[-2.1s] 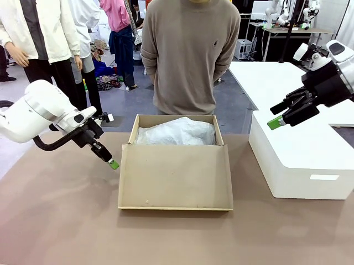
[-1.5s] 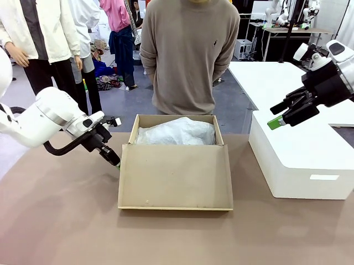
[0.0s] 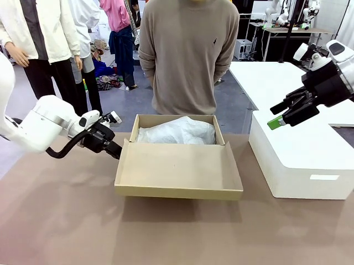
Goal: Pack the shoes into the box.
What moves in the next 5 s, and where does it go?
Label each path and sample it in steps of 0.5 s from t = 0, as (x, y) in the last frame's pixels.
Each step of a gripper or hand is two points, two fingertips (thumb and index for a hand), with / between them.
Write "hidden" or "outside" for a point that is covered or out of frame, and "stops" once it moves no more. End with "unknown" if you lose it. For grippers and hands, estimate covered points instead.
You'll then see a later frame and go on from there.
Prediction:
brown cardboard shoebox: (178, 160) (179, 150) (179, 138) (177, 140) stops
robot's left gripper: (136, 163)/(136, 163) (137, 155)/(137, 155) (137, 145)/(137, 145) (140, 131)/(140, 131) (138, 125)/(138, 125) (134, 129)/(134, 129) (135, 128)/(135, 128) (135, 128)/(135, 128) (118, 123)/(118, 123) (87, 123)/(87, 120) (70, 128)/(72, 118)

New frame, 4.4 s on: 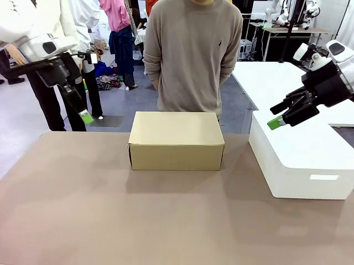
robot's left gripper: (92, 123)/(91, 122) (70, 128)/(72, 119) stops
robot's right gripper: (271, 113)/(268, 126) (271, 113)/(268, 126) (271, 114)/(268, 126) (254, 109)/(251, 115) (224, 102)/(224, 102) (210, 102)/(210, 102) (208, 100)/(208, 100) (206, 101)/(206, 102) (193, 104)/(193, 104) (183, 108)/(183, 108) (179, 115)/(179, 115)

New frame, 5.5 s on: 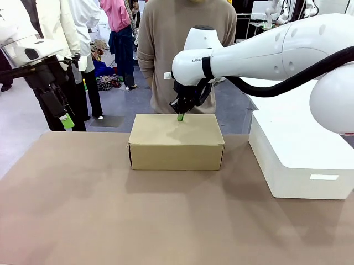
brown cardboard shoebox: (176, 142) (176, 142) (176, 142) (176, 142) (176, 142) (176, 142) (176, 142) (176, 142) (177, 141) (213, 73) (283, 42)
hand on the left: outside outside outside outside outside (149, 116)/(145, 124) (123, 115)/(127, 119) (126, 131)/(129, 141) (134, 120)/(131, 135) (158, 57)/(161, 86) (258, 32)/(273, 55)
hand on the right: outside outside outside outside outside outside (239, 110)/(236, 120) (223, 128)/(224, 139) (217, 119)/(222, 134) (239, 50)/(251, 65) (266, 24)/(285, 33)
robot's right gripper: (179, 120)/(179, 120) (177, 106)/(177, 106) (182, 102)/(181, 103) (182, 104)/(182, 104) (188, 100)/(187, 100) (228, 98)/(218, 101) (265, 117)/(250, 127) (274, 125)/(260, 136) stops

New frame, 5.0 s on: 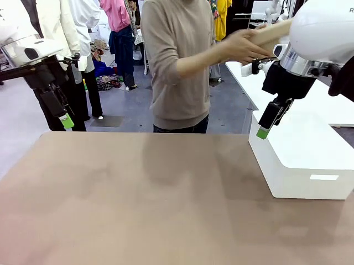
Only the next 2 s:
brown cardboard shoebox: (283, 42) (287, 90) (288, 97) stops
hand on the left: (258, 32)/(273, 55) (278, 96)/(286, 105) (279, 97)/(287, 106) (228, 108)/(233, 115) (177, 119)/(178, 124)
hand on the right: (266, 24)/(285, 33) (264, 68)/(278, 77) (265, 71)/(278, 80) (242, 94)/(253, 102) (219, 117)/(228, 124)

